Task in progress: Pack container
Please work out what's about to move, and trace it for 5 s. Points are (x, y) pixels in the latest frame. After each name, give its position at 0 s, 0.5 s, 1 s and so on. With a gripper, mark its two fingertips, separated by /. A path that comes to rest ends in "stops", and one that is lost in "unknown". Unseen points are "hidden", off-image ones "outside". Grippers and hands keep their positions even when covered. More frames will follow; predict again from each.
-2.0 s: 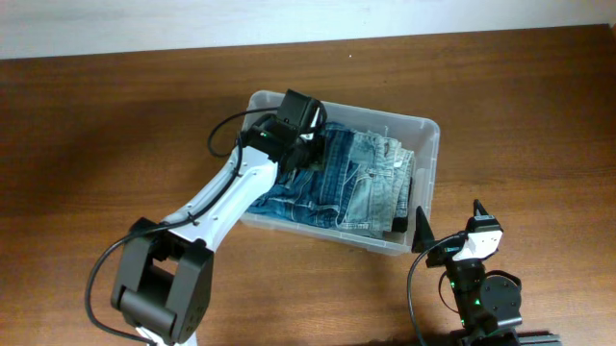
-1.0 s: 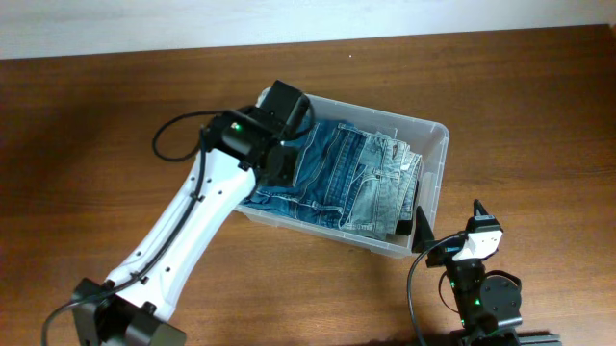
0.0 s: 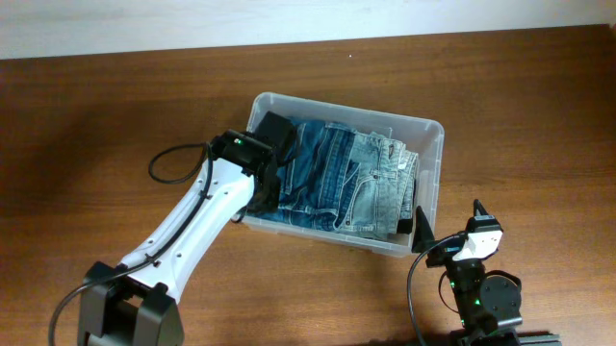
clear plastic bin: (343, 174) (336, 180) stops
folded dark blue jeans: (302, 175) (297, 185) (295, 190) stops
robot's left gripper: (246, 205)/(246, 205) (248, 226)/(248, 226) (254, 233)/(254, 233) (246, 200)/(246, 200) (178, 179)/(180, 178) (100, 195)/(157, 167) (158, 183)/(158, 183) (182, 188)/(202, 184) (160, 189)/(202, 181) (182, 200)/(182, 200) (204, 235)/(204, 235)
robot's right gripper: (421, 209)/(471, 207) (421, 209)/(471, 207) (421, 209)/(471, 207) (421, 209)/(471, 207) (421, 209)/(471, 207) (424, 205)/(474, 204) (453, 202)/(507, 212) (458, 206)/(511, 218) (429, 227)/(479, 228) (431, 260)/(432, 260) (427, 274)/(427, 274)

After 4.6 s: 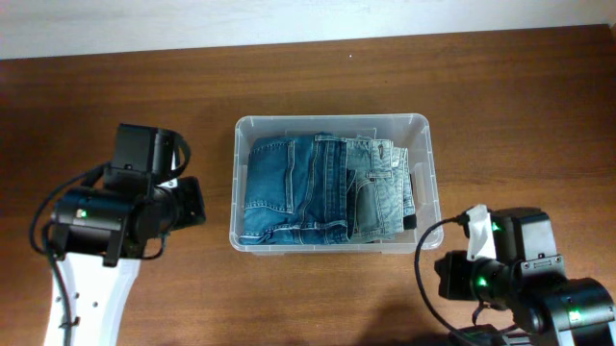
clear plastic bin: (334, 184) (334, 184) (334, 184) (333, 182) (332, 178) (331, 170) stops
folded dark blue jeans: (295, 190) (295, 190) (295, 190) (295, 189) (295, 184) (294, 176) stops
robot's left gripper: (184, 205)/(184, 205) (215, 241)/(215, 241) (245, 256)/(245, 256) (258, 260)/(258, 260) (258, 253)/(258, 253) (254, 243)/(254, 243) (252, 244)/(252, 244) (174, 212)/(233, 205) (163, 214)/(223, 206) stops
robot's right gripper: (430, 269)/(431, 269) (425, 274)/(425, 274) (403, 262)/(403, 262) (403, 255)/(403, 255) (400, 249)/(401, 249) (396, 240)/(397, 240) (397, 237)/(398, 237) (382, 200)/(438, 194) (382, 196)/(438, 190) (382, 157)/(439, 147) (443, 188)/(503, 186)

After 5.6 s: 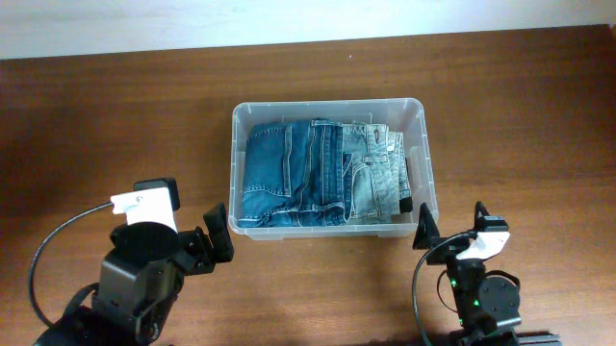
robot's left gripper: (162, 215)/(222, 206) (161, 215)/(222, 206) (162, 216)/(222, 207) (163, 250)/(213, 240) (171, 210)/(222, 213) (165, 219)/(218, 223) (164, 222)/(218, 229) stops

